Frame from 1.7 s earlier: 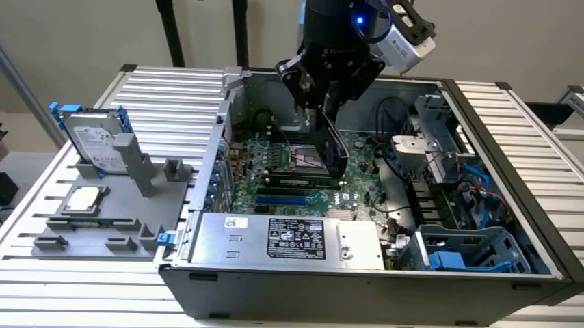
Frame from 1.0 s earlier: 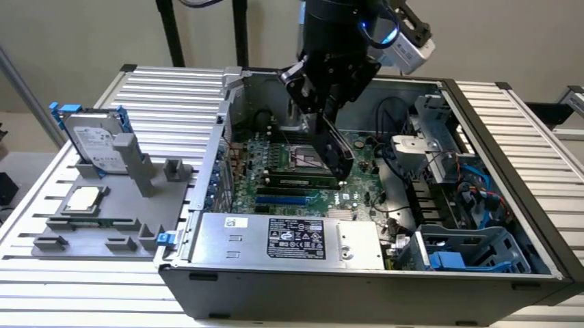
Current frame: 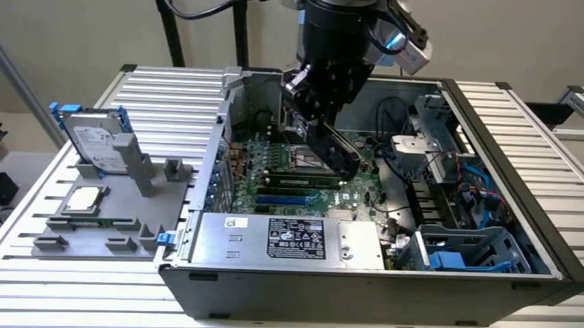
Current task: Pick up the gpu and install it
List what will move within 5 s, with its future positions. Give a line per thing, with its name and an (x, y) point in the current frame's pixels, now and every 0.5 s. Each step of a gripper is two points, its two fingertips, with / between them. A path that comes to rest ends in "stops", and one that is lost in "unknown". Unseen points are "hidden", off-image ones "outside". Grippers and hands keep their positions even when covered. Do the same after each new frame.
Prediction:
black graphics card: (324, 140) (323, 142) (322, 143) (321, 144) (320, 145) (319, 146) (318, 147) (317, 149) (316, 150) stops
gripper: (321, 132)/(321, 132) (321, 134)/(321, 134) (321, 136)/(321, 136) (320, 137)/(320, 137) (320, 139)/(320, 139) (320, 141)/(320, 141) (319, 143)/(319, 143) (319, 144)/(319, 144) (319, 146)/(319, 146) (318, 148)/(318, 148) (317, 153)/(317, 153)

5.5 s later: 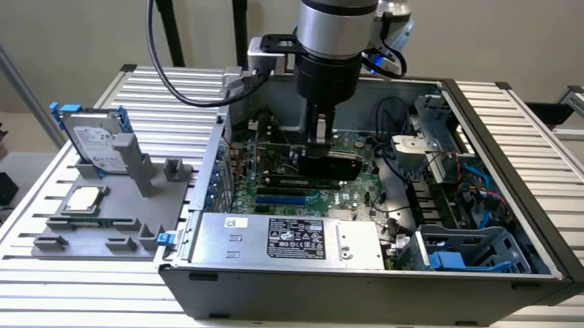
black graphics card: (308, 159) (297, 164) (289, 168) (287, 171) (285, 174) (283, 178) (281, 180) (279, 182) stops
gripper: (312, 159)/(312, 159) (301, 164)/(301, 164) (292, 167)/(292, 167) (289, 170)/(289, 170) (288, 174)/(288, 174) (287, 178)/(287, 178) (286, 180)/(286, 180) (285, 183)/(285, 183) stops

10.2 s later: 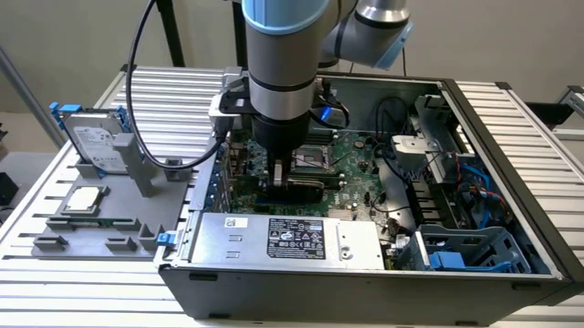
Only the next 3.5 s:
gripper: (280, 188)/(280, 188) (280, 187)/(280, 187) (280, 187)/(280, 187) (280, 187)/(280, 187) (279, 187)/(279, 187) (279, 187)/(279, 187) (280, 160)/(278, 202) (280, 151)/(279, 193)

